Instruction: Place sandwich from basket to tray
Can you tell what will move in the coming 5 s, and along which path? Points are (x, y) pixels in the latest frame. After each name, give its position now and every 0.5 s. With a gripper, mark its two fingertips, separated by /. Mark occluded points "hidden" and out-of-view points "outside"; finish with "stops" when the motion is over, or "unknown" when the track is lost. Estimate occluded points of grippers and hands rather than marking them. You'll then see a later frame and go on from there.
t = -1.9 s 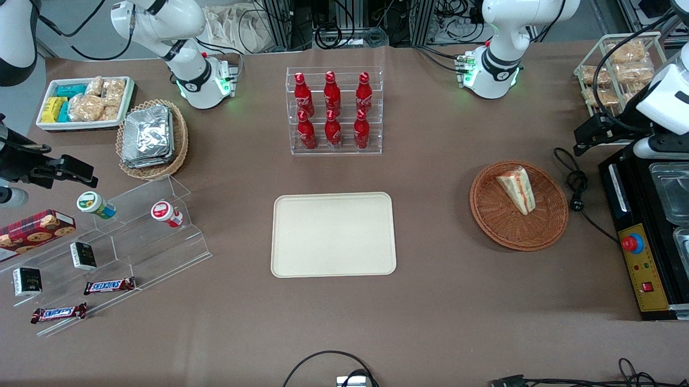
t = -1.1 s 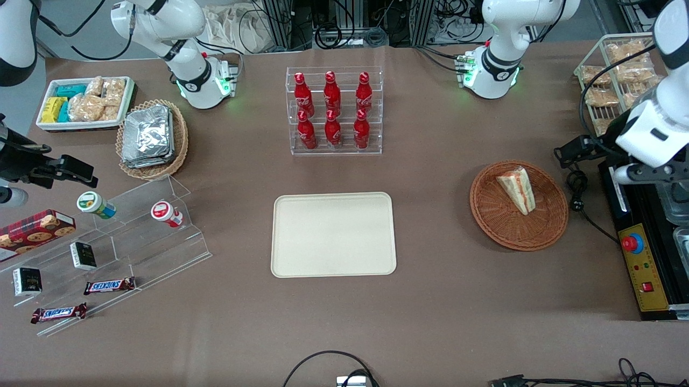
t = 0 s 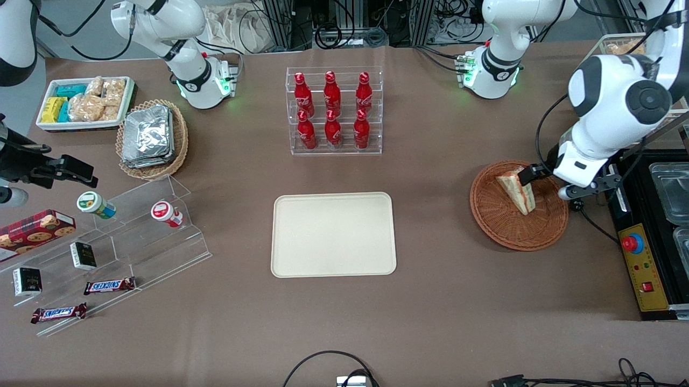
wrapped triangular sandwich: (518, 190) (518, 190) (518, 190) (518, 190) (519, 190) (521, 191) (522, 191) (507, 193) (472, 197) (437, 201) (401, 216)
gripper: (523, 183)/(554, 174) (511, 183)/(538, 173) (506, 180)/(532, 171) (504, 182)/(530, 172) (500, 187)/(525, 177) (505, 187)/(516, 182) (510, 185)/(515, 183) (515, 180)/(521, 178) (492, 181)/(499, 181) (432, 184)/(438, 184) (388, 201)/(393, 202)

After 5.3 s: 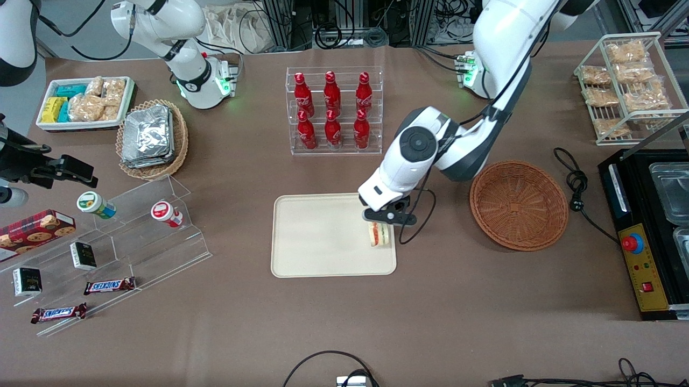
gripper: (374, 209)/(380, 210) (366, 214)/(371, 215) (365, 215)/(371, 216) (363, 215)/(372, 217) (355, 215)/(379, 218) (353, 222)/(380, 225) (364, 229)/(393, 229) (402, 244)/(435, 238) (447, 248)/(481, 236) (481, 251)/(515, 238) (527, 237)/(564, 226)

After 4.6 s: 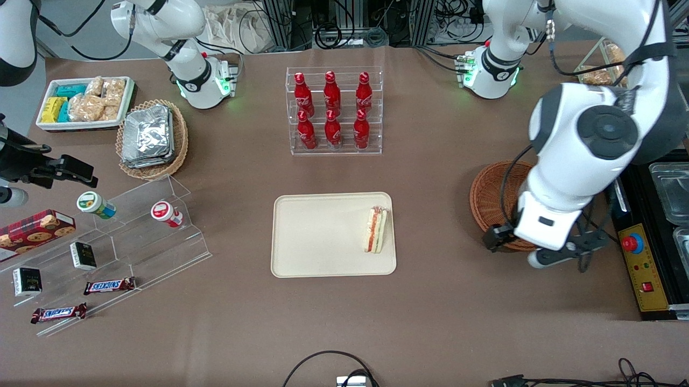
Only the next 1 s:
gripper: (494, 248)/(529, 236) (538, 232)/(576, 223) (581, 203)/(623, 198)

